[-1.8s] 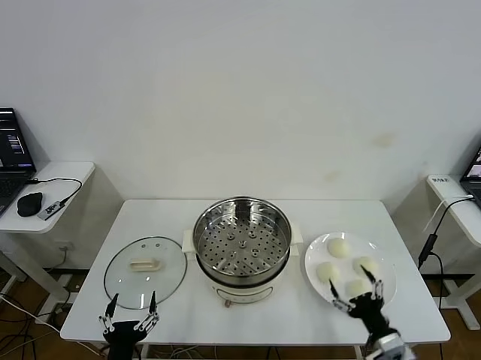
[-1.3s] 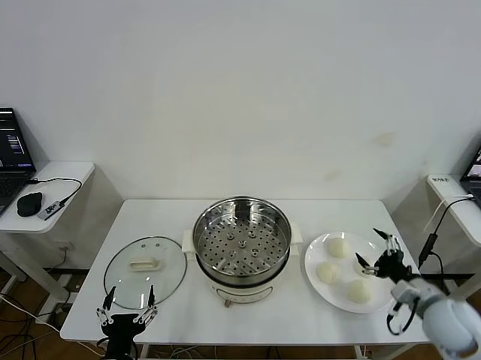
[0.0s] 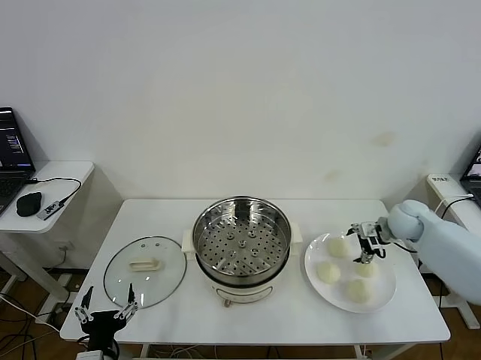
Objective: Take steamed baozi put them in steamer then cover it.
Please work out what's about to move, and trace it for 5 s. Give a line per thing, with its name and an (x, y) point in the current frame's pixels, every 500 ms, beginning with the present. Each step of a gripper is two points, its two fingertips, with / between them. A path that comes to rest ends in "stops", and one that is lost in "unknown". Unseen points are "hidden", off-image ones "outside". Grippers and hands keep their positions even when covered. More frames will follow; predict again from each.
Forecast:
white baozi: (339, 247) (338, 247) (337, 246) (340, 241) (331, 207) (293, 209) (256, 211) (239, 214) (236, 218) stops
robot's left gripper: (92, 285)/(131, 282) (90, 285)/(129, 282) (89, 286)/(128, 282) (92, 284)/(131, 280) (95, 281)/(133, 277) (99, 282)/(134, 275) (93, 282)/(128, 274) (92, 281)/(127, 273) (94, 281)/(129, 273) (94, 279)/(129, 272) (97, 274)/(133, 269)
robot's right gripper: (343, 236)/(349, 260) (338, 237)/(343, 259) (338, 238)/(342, 256) (339, 226)/(343, 244) (317, 182)/(322, 202) (267, 178)/(276, 198) (236, 204)/(251, 218) (228, 213)/(246, 222) (224, 210)/(249, 221) (248, 190)/(271, 208) (313, 201)/(328, 228)

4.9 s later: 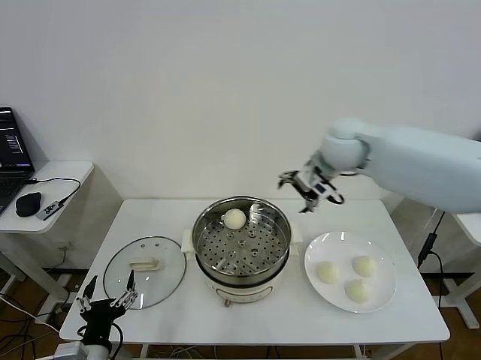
white baozi: (328, 272) (328, 272) (328, 272) (328, 272) (328, 272) (332, 263) (327, 241) (295, 210) (243, 215) (218, 234) (217, 236)
robot's right gripper: (301, 196)/(317, 221) (336, 231)/(348, 258) (337, 254)/(347, 281) (328, 261)/(337, 286) (325, 264)/(332, 284) (328, 260)/(335, 278) (328, 222)/(333, 241) (281, 196)/(286, 217) (233, 214)/(236, 234) (214, 229)/(217, 248) (216, 227)/(219, 253)

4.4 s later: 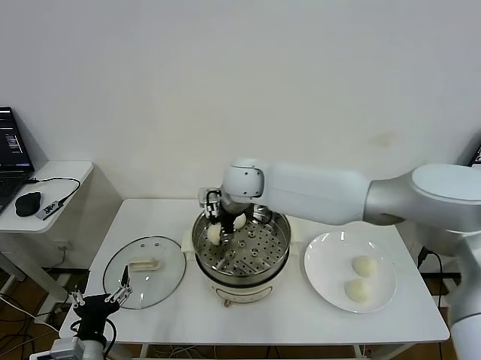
white baozi: (358, 290) (358, 290) (358, 290) (358, 290) (358, 290) (358, 290) (358, 288) (358, 284) (358, 281) (336, 252) (308, 217)
robot's left gripper: (90, 269)/(127, 264) (92, 269)/(129, 264) (94, 267)/(131, 263) (98, 269)/(135, 266) (105, 272)/(141, 270) (103, 276)/(139, 273) (101, 277)/(137, 274) (101, 277)/(137, 274) (100, 276)/(137, 273) stops
robot's right gripper: (216, 227)/(218, 247) (215, 230)/(217, 253) (239, 211)/(247, 237) (302, 219)/(313, 247) (348, 251)/(360, 280) (359, 273)/(370, 302) (359, 276)/(369, 304) (356, 279)/(364, 302) (357, 274)/(363, 294) (352, 234)/(357, 254) (311, 194)/(317, 214)

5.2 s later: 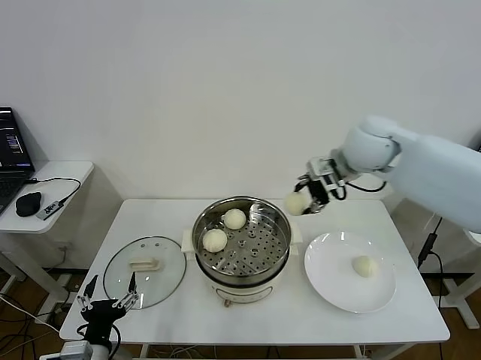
white baozi: (297, 203) (255, 235) (240, 251) (234, 258) stops
white baozi: (365, 266) (365, 266) (365, 266) (365, 266) (365, 266) (365, 266) (365, 266) (365, 266) (365, 266) (365, 266) (358, 247)
robot's right gripper: (287, 199)/(295, 219) (247, 231)/(260, 249) (229, 248)/(246, 261) (225, 253)/(245, 265) (233, 231)/(259, 249) (292, 206)/(308, 233) (348, 224)/(357, 251) (367, 245)/(374, 272) (366, 253)/(372, 278) (364, 257)/(368, 277) (366, 254)/(370, 271)

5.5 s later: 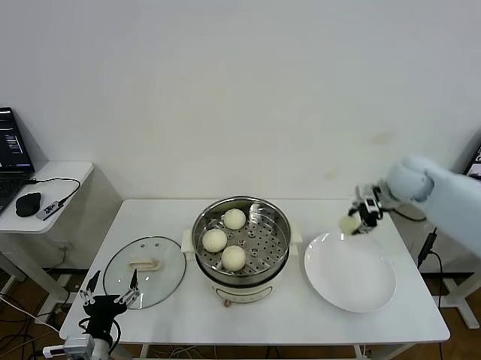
white baozi: (349, 224) (297, 206) (270, 215) (262, 229) (258, 236) stops
robot's left gripper: (100, 269)/(136, 268) (99, 269)/(136, 267) (94, 269)/(131, 266) (95, 269)/(132, 267) (96, 268)/(132, 266) (97, 269)/(133, 267) (99, 270)/(135, 268) (100, 260)/(132, 270) (123, 248)/(137, 266) (133, 243)/(140, 262) (138, 237)/(143, 255)
robot's right gripper: (346, 214)/(349, 232) (291, 194)/(294, 213) (260, 213)/(261, 231) (259, 229)/(261, 247) (259, 216)/(261, 243) (261, 193)/(255, 221) (278, 173)/(256, 196) (359, 213)/(328, 220) (420, 249)/(383, 249) (437, 265)/(398, 262) (436, 271)/(397, 268)

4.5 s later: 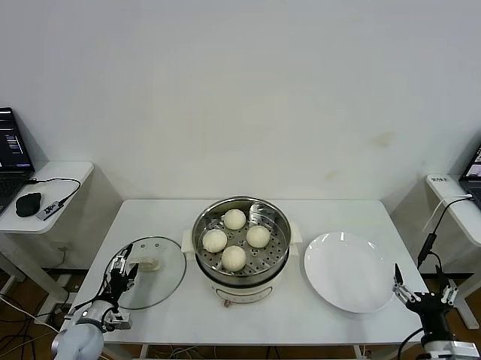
glass lid with cream handle: (145, 272) (145, 272) (144, 272) (139, 270) (121, 248) (139, 230) (181, 226) (216, 228) (230, 231) (241, 234) (241, 236)
robot's left gripper: (133, 243)/(140, 262) (138, 237)/(143, 255) (142, 239)/(146, 252) (142, 245)/(143, 247) (118, 223)/(119, 225) (126, 194)/(127, 196) (182, 193)/(183, 195) (217, 194)/(218, 196) (240, 196)/(240, 198) (244, 201)/(244, 203) (242, 204)/(242, 206)
robot's right gripper: (437, 265)/(398, 262) (436, 271)/(397, 268) (430, 272)/(392, 269) (426, 271)/(388, 270) (417, 271)/(380, 271) (414, 274)/(377, 274) (401, 275)/(366, 277) (396, 279)/(362, 282) (394, 281)/(361, 285) (393, 282)/(360, 286) (390, 283)/(357, 287)

